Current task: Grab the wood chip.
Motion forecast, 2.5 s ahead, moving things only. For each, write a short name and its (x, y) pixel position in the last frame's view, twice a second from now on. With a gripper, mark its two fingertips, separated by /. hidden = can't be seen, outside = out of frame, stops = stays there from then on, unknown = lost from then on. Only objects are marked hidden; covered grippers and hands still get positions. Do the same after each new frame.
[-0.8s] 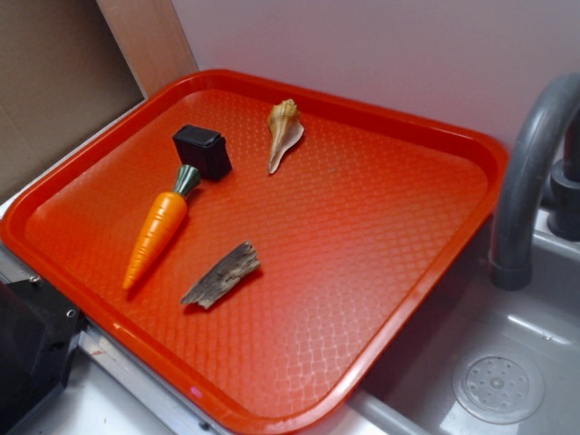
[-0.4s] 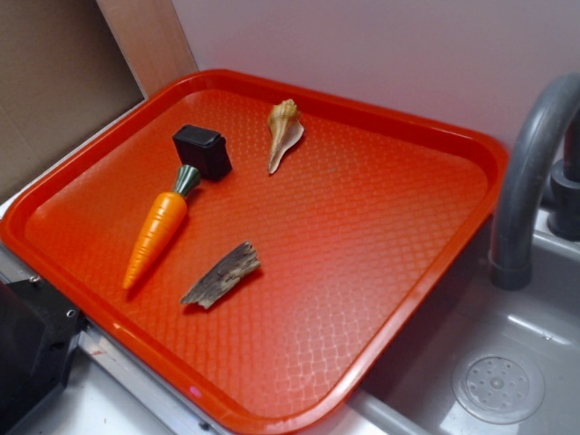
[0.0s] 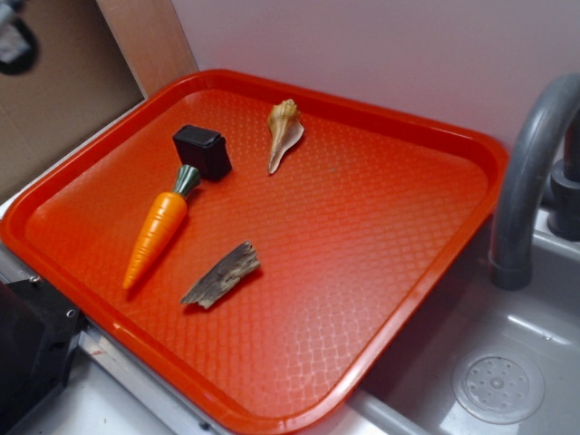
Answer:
wood chip: (223, 275) (223, 275) (223, 276) (222, 276) (211, 276) (201, 226)
robot's right gripper: (6, 30)/(39, 51) (152, 130)/(176, 166) (218, 236)/(235, 284) (239, 261)/(255, 310) (228, 270)/(239, 303) (215, 213)/(232, 243)

